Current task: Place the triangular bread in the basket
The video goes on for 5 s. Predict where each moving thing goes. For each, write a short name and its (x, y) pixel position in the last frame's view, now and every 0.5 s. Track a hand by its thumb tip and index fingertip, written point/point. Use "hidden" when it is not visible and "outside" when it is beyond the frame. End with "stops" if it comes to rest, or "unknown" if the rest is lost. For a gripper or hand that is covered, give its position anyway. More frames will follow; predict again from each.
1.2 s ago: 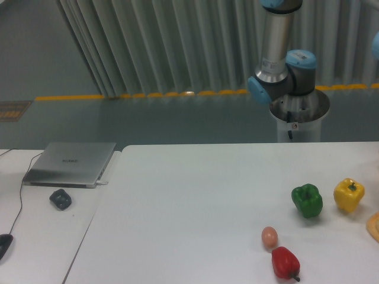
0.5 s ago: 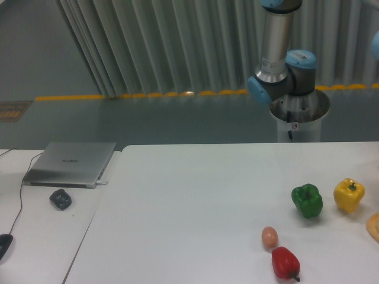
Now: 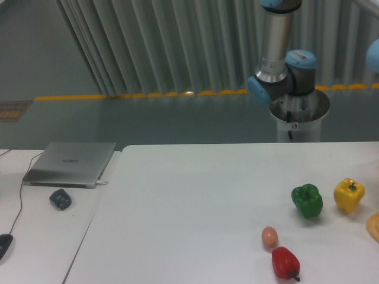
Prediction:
black wired computer mouse: (4, 245) (4, 245) (3, 242) (3, 230) (6, 225) (6, 225) (6, 225) (6, 226) (6, 226) (8, 227) (9, 229)
human hand: outside outside outside (0, 232)/(2, 222) (0, 225)/(8, 215) (0, 225)/(11, 215) (0, 225)/(11, 216) (0, 226)/(10, 216) (0, 226)/(10, 216) (0, 226)/(12, 217) (0, 228)/(14, 219)

